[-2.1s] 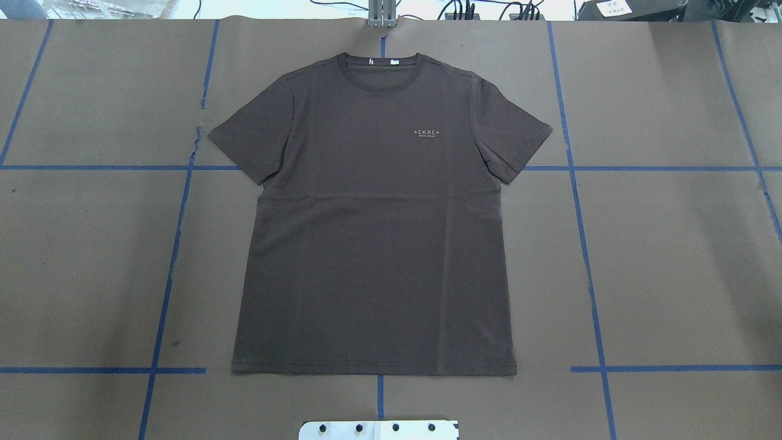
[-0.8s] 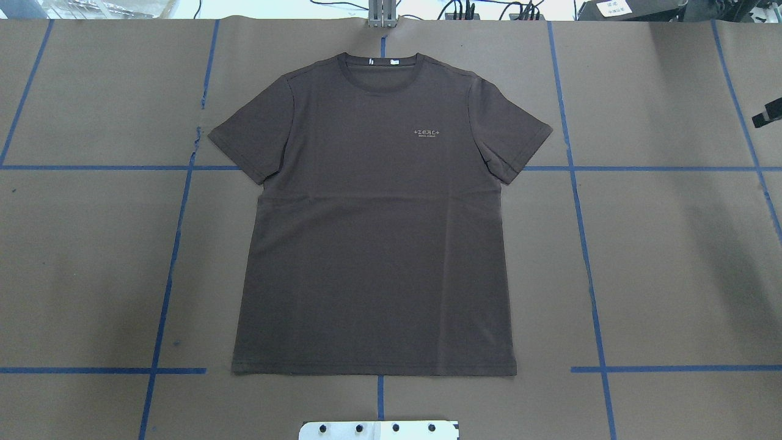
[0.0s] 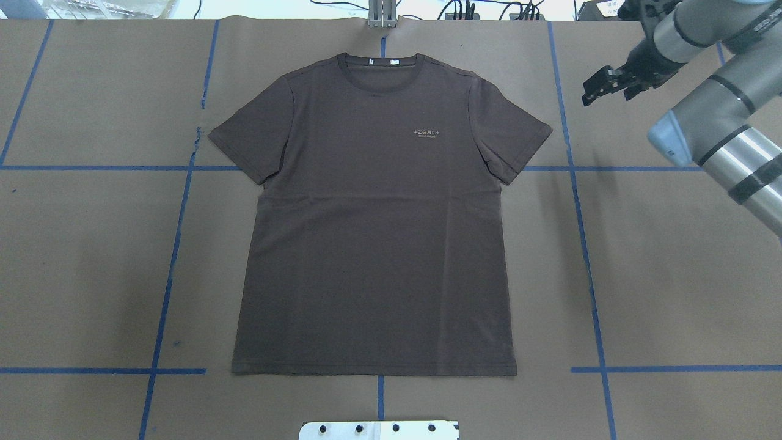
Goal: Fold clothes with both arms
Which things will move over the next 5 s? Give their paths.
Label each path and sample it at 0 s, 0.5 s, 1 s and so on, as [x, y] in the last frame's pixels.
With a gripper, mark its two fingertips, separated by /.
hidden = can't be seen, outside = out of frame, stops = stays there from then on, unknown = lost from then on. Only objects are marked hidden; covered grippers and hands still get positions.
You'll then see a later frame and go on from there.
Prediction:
robot's left gripper: outside outside outside outside outside outside outside outside outside outside outside/[36, 77]
robot's right gripper: [565, 103]/[604, 98] [528, 117]/[567, 115] [531, 128]/[570, 126] [531, 133]/[567, 131] [535, 135]/[559, 134] [536, 132]/[547, 131] [516, 112]/[517, 112] [463, 101]/[464, 101] [438, 110]/[439, 109] [424, 111]/[449, 108] [454, 112]/[500, 112]

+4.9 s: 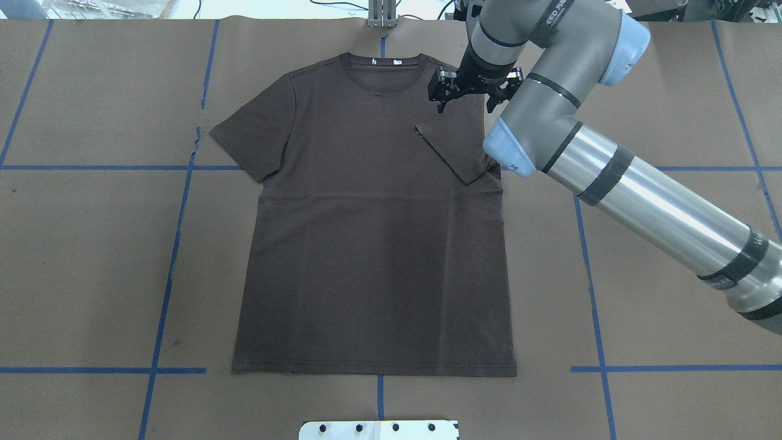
robot's left gripper: outside/[3, 75] [117, 111]/[162, 109] [179, 123]/[219, 118] [199, 129]/[238, 125] [201, 133]/[237, 130] [206, 133]/[232, 131] [220, 130]/[227, 130] [246, 114]/[247, 114] [296, 105]/[296, 105] [333, 115]/[333, 115] [341, 120]/[344, 119]
robot's right gripper: [439, 110]/[483, 110] [509, 128]/[558, 131] [519, 134]/[568, 137] [517, 136]/[565, 139] [514, 135]/[563, 138] [512, 134]/[561, 138] [512, 137]/[561, 140] [514, 139]/[562, 142] stops

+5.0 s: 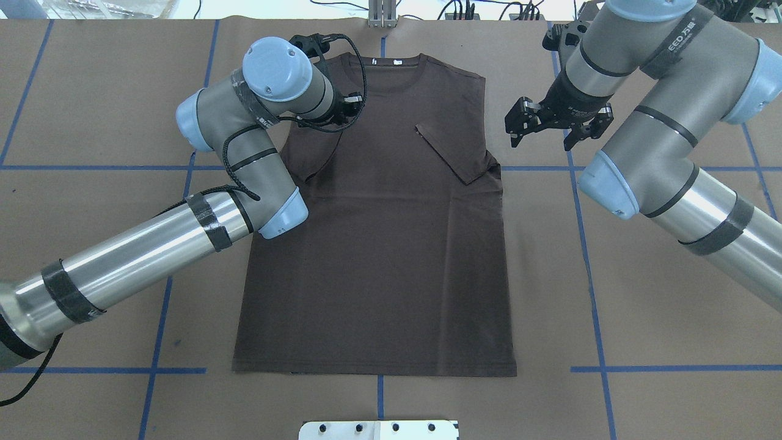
robot's left gripper: [340, 120]/[345, 119] [313, 132]/[350, 124] [271, 147]/[316, 145] [261, 151]/[307, 149] [261, 150]/[307, 149] [261, 151]/[306, 149] [261, 151]/[306, 149] [261, 151]/[306, 149] [257, 155]/[303, 153] [243, 257]/[288, 244] [231, 360]/[277, 338]
robot's right gripper: [515, 144]/[563, 147] [512, 159]/[558, 164] [503, 228]/[549, 239] [484, 305]/[530, 317] [493, 342]/[540, 355] [493, 357]/[540, 369] [492, 363]/[535, 373] [508, 369]/[514, 370] [508, 369]/[510, 369] [502, 358]/[503, 359] [496, 349]/[497, 349]

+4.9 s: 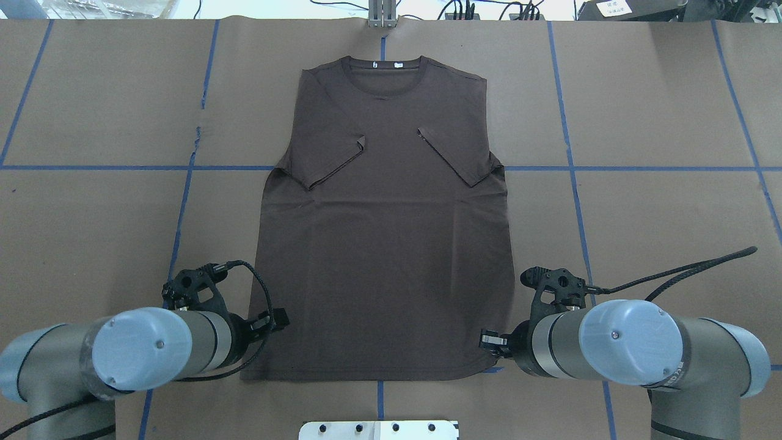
dark brown T-shirt: [384, 227] [384, 227] [384, 227] [384, 227] [382, 229] [381, 235] [379, 256] [378, 278] [378, 254] [378, 213] [375, 195]
robot's left gripper: [233, 346]/[279, 325] [229, 377]/[272, 355] [227, 378]/[268, 356] [231, 375]/[263, 359] [246, 368]/[250, 366] [246, 368]/[248, 368] [236, 397]/[237, 396] [224, 420]/[226, 419] [234, 318]/[236, 318] [234, 209]/[236, 208] [238, 148]/[239, 148]
robot's right gripper: [497, 350]/[498, 350] [494, 347]/[496, 347] [493, 346]/[495, 347] [493, 346]/[495, 346] [494, 345]/[496, 345] [496, 345]/[497, 345] [508, 373]/[510, 374] [522, 383]/[523, 383] [515, 288]/[517, 288] [511, 193]/[513, 194] [504, 140]/[505, 140]

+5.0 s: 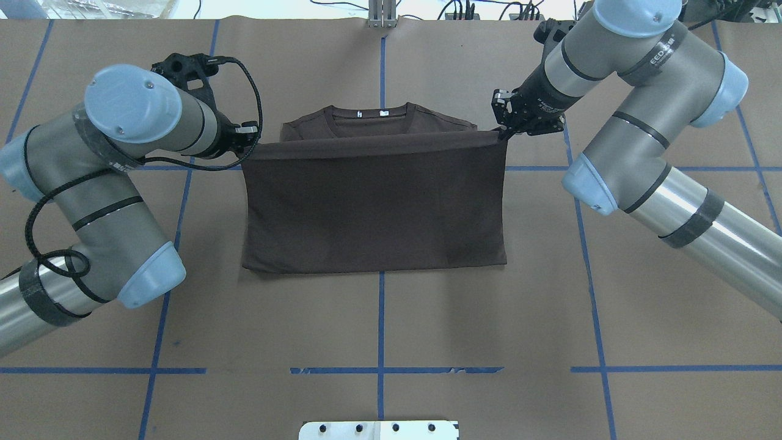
dark brown T-shirt: [375, 194] [374, 188] [374, 186] [374, 186] [374, 186] [374, 186] [374, 186] [374, 186] [374, 186] [375, 186] [394, 207]
robot's left gripper: [238, 145]/[239, 145] [249, 120]/[250, 120] [251, 121]/[252, 121] [259, 116]/[261, 116] [254, 116]/[274, 111] [246, 114]/[289, 104] stops
robot's right gripper: [503, 137]/[505, 138] [495, 119]/[496, 120] [495, 118]/[496, 118] [492, 118]/[493, 118] [482, 115]/[495, 120] [473, 124]/[512, 138] [479, 200]/[520, 210] [478, 228]/[520, 236] [478, 239]/[516, 246] [490, 246]/[499, 248] [507, 269]/[508, 269]

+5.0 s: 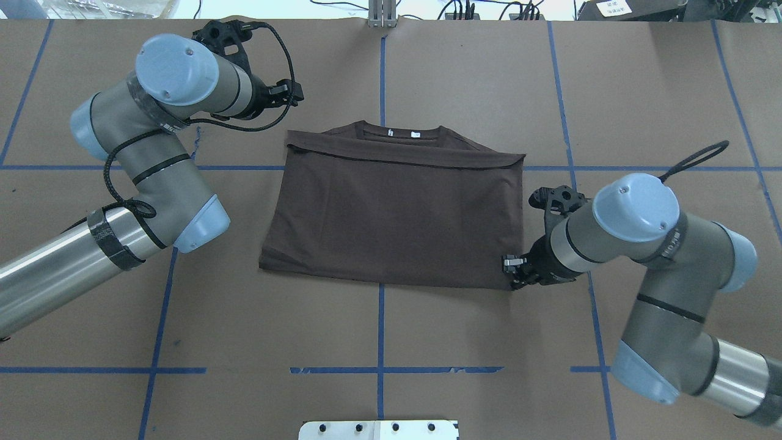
dark brown T-shirt: [397, 210] [455, 296] [470, 328] [470, 328] [470, 328] [470, 328] [470, 328] [471, 326] [469, 319] [446, 297] [425, 282]
robot's left gripper: [251, 112]/[294, 102] [254, 121]/[297, 110] [264, 141]/[306, 127] [290, 262]/[333, 240] [311, 338]/[347, 315] [310, 333]/[340, 313] [314, 327]/[331, 316] [320, 313]/[320, 313] [315, 298]/[315, 298] [295, 245]/[295, 245] [288, 179]/[288, 178]
robot's right gripper: [511, 275]/[512, 275] [561, 406]/[562, 406] outside [518, 355]/[569, 366] [508, 308]/[557, 322] [501, 302]/[550, 316] [501, 302]/[550, 316] [501, 301]/[550, 316] [502, 300]/[551, 315] [500, 297]/[548, 312] [496, 290]/[545, 305]

